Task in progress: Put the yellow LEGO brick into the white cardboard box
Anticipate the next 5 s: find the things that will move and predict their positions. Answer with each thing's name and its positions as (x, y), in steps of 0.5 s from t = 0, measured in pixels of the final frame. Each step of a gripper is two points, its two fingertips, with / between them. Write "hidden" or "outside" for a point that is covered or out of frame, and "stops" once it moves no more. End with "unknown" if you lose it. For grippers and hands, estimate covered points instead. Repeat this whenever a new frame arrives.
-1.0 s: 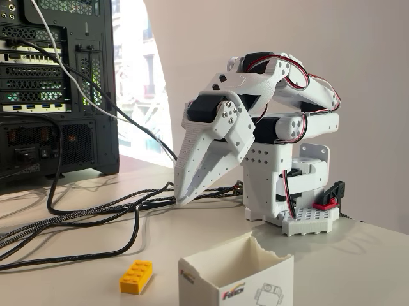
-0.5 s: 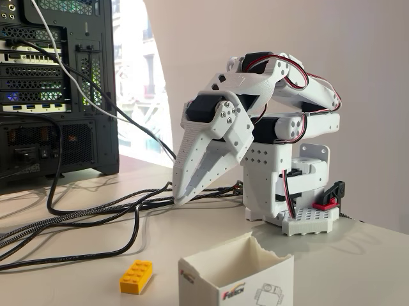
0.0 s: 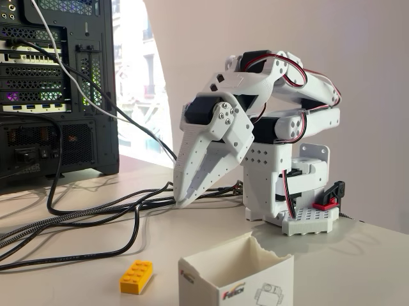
gripper: (178, 201)/(178, 201) (169, 191)/(169, 191) (148, 206)/(143, 203) (144, 241)/(108, 227) (154, 271)/(101, 251) (157, 284)/(120, 270) (147, 277)/(145, 276) (140, 281)/(112, 270) (150, 285)/(112, 273) (147, 283)/(111, 272) (145, 281)/(128, 275)

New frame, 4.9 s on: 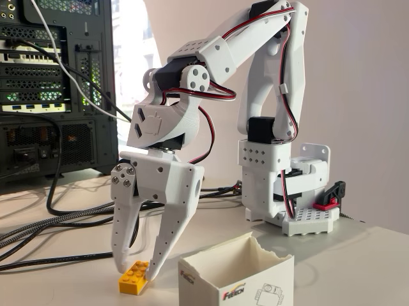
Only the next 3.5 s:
yellow LEGO brick: (135, 278) (140, 277) (139, 242) (192, 230) hidden hidden hidden hidden
gripper: (145, 281)/(125, 274) (149, 280)/(133, 276) (151, 246)/(133, 242) (193, 224)/(170, 219) (240, 231)/(210, 226) (225, 223)/(206, 219) (193, 210)/(193, 210) (188, 207)/(188, 207)

